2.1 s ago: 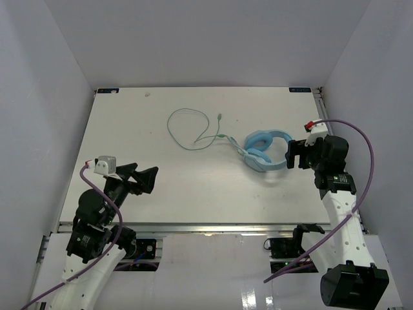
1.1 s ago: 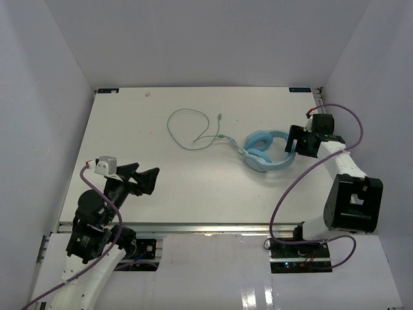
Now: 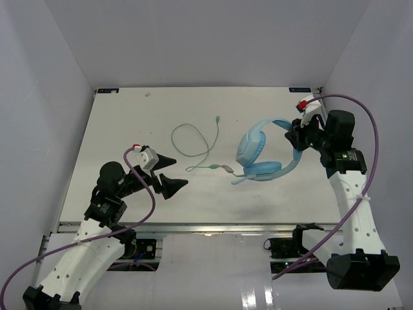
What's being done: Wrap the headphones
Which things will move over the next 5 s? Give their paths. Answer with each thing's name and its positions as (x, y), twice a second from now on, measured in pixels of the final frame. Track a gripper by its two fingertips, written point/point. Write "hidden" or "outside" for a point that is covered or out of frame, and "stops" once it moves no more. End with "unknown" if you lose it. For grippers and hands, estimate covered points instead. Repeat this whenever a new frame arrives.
light blue headphones: (267, 151) (271, 132) (272, 126) (271, 129) (271, 131) (271, 128) (271, 125) (271, 126) (270, 128) (270, 124) (271, 117)
green headphone cable: (202, 148) (206, 149) (206, 149) (207, 153) (207, 155) (206, 154) (207, 150) (208, 152) (209, 152) (208, 151) (204, 144)
robot's left gripper: (177, 161)/(188, 180) (194, 159)/(202, 181) (189, 157)/(198, 178) (185, 167)/(196, 185) (194, 162)/(203, 174) (196, 173)/(201, 179) (198, 165)/(203, 171) (196, 162)/(202, 169) (201, 164)/(204, 167) (202, 163)/(203, 164) (200, 147)/(200, 147)
robot's right gripper: (285, 133)/(288, 132) (290, 105)/(293, 103) (296, 99)/(299, 97) (294, 103)/(297, 101) (291, 104)/(294, 102) (289, 104)/(292, 103) (288, 105)/(291, 103) (287, 106)/(290, 105) (286, 107)/(288, 106) (285, 109)/(287, 107) (292, 104)/(294, 104)

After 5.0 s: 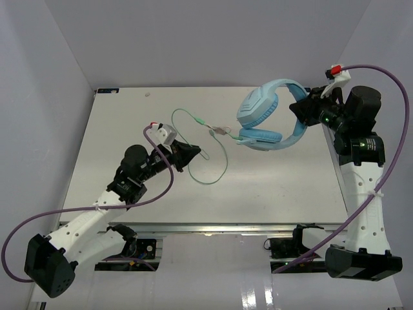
light blue headphones: (270, 116) (276, 133) (271, 142) (256, 134) (247, 110) (252, 102) (266, 91) (267, 95) (266, 105) (266, 111) (266, 116)
green headphone cable: (204, 143) (207, 146) (205, 148) (206, 149) (214, 157) (225, 156) (232, 154) (231, 157) (230, 162) (228, 163) (224, 163)
robot's left gripper: (200, 148)/(200, 148) (184, 136)/(184, 136) (179, 124)/(179, 124) (204, 137)/(204, 137) (227, 167)/(227, 167) (230, 190)/(231, 191) (216, 172)/(229, 186) (199, 188)/(213, 182) (197, 182)/(203, 163) (202, 170)/(205, 154) (208, 163)/(208, 163)
robot's right gripper: (291, 104)/(293, 104) (308, 119)/(311, 118) (298, 126)/(301, 125) (287, 119)/(290, 118) (277, 105)/(280, 104) (286, 100)/(289, 101) (287, 96)/(290, 96) (286, 97)/(288, 98) (285, 105)/(288, 105) (284, 110)/(287, 111) (284, 112)/(286, 112)

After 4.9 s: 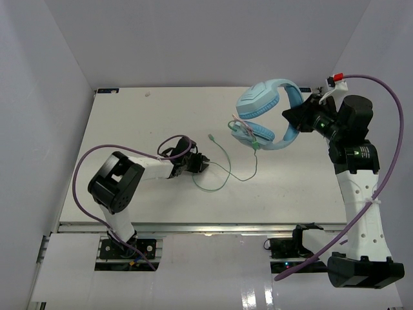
light blue headphones: (265, 114) (267, 120) (258, 167) (240, 160) (235, 142) (242, 114) (239, 112) (241, 123) (226, 137) (210, 135) (209, 117)
green headphone cable: (226, 163) (217, 163) (205, 127) (221, 126) (221, 120) (205, 133) (208, 138) (195, 144) (197, 132) (198, 123) (199, 121)
robot's left gripper: (207, 164)/(208, 160) (199, 156)/(199, 156) (196, 76)/(196, 76) (227, 83)/(227, 83) (224, 76)/(224, 76) (223, 111)/(223, 111) (227, 112)/(227, 112) (185, 87)/(185, 87) (204, 70)/(204, 70) (215, 74)/(215, 74) (217, 73)/(217, 73)
robot's right gripper: (284, 111)/(286, 112) (285, 113)/(287, 112) (270, 141)/(272, 139) (257, 141)/(259, 140) (263, 131)/(266, 130) (271, 112)/(273, 112) (268, 111)/(271, 111) (271, 119)/(274, 119) (251, 131)/(254, 130) (230, 129)/(232, 128) (231, 119)/(234, 120)

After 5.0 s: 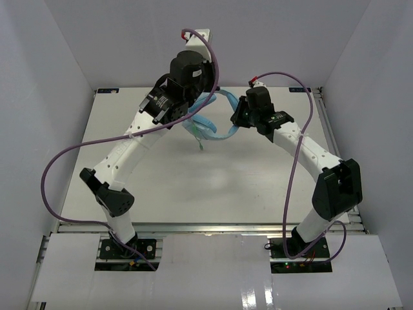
light blue headphones: (208, 116) (232, 131) (258, 147) (261, 132) (263, 121) (257, 133) (257, 134) (259, 133) (256, 118) (259, 175) (236, 163)
green headphone cable: (199, 121) (203, 150) (207, 181) (210, 189) (206, 181) (212, 185) (212, 185) (210, 181) (209, 175) (208, 127) (216, 134)
robot's left gripper: (217, 73)/(217, 73) (192, 79)/(192, 79) (175, 147)/(175, 147) (170, 181)/(184, 178) (168, 151)/(186, 163) (179, 162)/(185, 180) (178, 164)/(182, 179) (178, 169)/(178, 169) (182, 174)/(182, 174) (188, 106)/(188, 106) (204, 108)/(204, 108)
robot's right gripper: (231, 118)/(234, 119) (252, 128)/(254, 128) (282, 129)/(285, 127) (284, 115)/(287, 113) (287, 108)/(290, 108) (274, 113)/(276, 112) (274, 114)/(276, 112) (276, 113)/(278, 112) (268, 101)/(270, 100) (258, 143)/(259, 140) (255, 142)/(258, 141)

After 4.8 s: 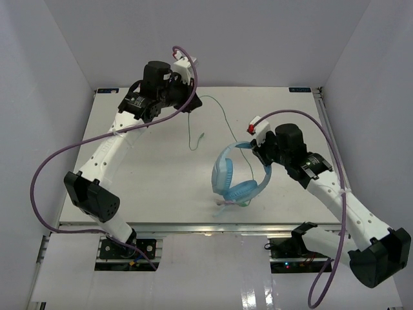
light blue headphones: (239, 175) (232, 138) (224, 125) (222, 112) (227, 103) (232, 100) (241, 110) (249, 146) (246, 163) (242, 153) (237, 143)
green headphone cable: (218, 133) (210, 136) (204, 142) (221, 138) (232, 148) (233, 142) (236, 136) (236, 146) (231, 155) (228, 153) (230, 148)
robot's left gripper: (201, 103)/(201, 103) (204, 114)/(204, 114) (210, 118)/(210, 118) (234, 139)/(234, 139) (255, 162)/(255, 162) (232, 169)/(237, 172) (215, 158)/(220, 160) (210, 131)/(210, 131) (212, 141)/(212, 141) (218, 146)/(218, 146) (231, 137)/(233, 137)
robot's right gripper: (253, 151)/(255, 149) (260, 123)/(262, 123) (250, 114)/(253, 113) (248, 108)/(250, 109) (251, 106)/(254, 107) (249, 112)/(251, 113) (255, 106)/(257, 106) (255, 129)/(256, 127) (258, 136)/(260, 134) (261, 126)/(263, 124) (261, 127)/(263, 125)

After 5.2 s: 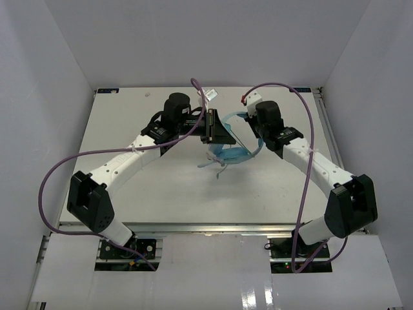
light blue headphones: (234, 140) (237, 129) (234, 130) (234, 128) (234, 128) (234, 133) (234, 134) (233, 134) (231, 137) stops
green headphone cable: (230, 147) (235, 142) (229, 142) (226, 140) (223, 141) (225, 144) (224, 145) (222, 142) (219, 142) (220, 143) (221, 146)
robot's left gripper: (235, 142)/(236, 142) (239, 159)/(240, 159) (243, 159)/(245, 159) (214, 133)/(222, 137) (180, 163)/(186, 155) (189, 155)/(193, 136) (198, 148)/(199, 132) (200, 130)/(200, 130) (209, 109)/(209, 109) (223, 118)/(223, 118) (217, 131)/(217, 131)
robot's right gripper: (258, 124)/(260, 123) (258, 121)/(260, 121) (254, 125)/(256, 125) (254, 125)/(256, 125) (254, 125)/(256, 125) (254, 130)/(256, 130) (254, 131)/(256, 131) stops

